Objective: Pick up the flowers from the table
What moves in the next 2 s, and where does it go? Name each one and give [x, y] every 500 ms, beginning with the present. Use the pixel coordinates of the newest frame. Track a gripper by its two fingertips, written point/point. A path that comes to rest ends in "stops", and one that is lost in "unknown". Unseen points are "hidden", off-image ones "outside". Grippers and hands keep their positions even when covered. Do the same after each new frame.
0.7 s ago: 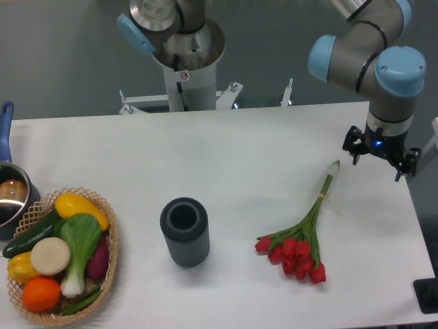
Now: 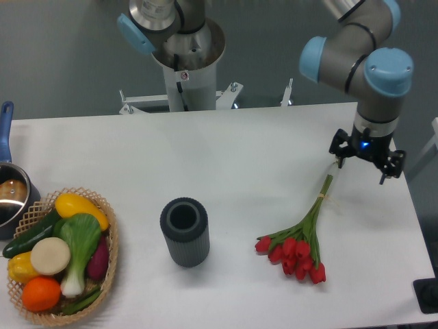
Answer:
gripper: [383, 179]/[345, 164] [351, 190]/[315, 177] [334, 213]/[300, 199] [318, 230]/[290, 219] [310, 224]/[310, 224]

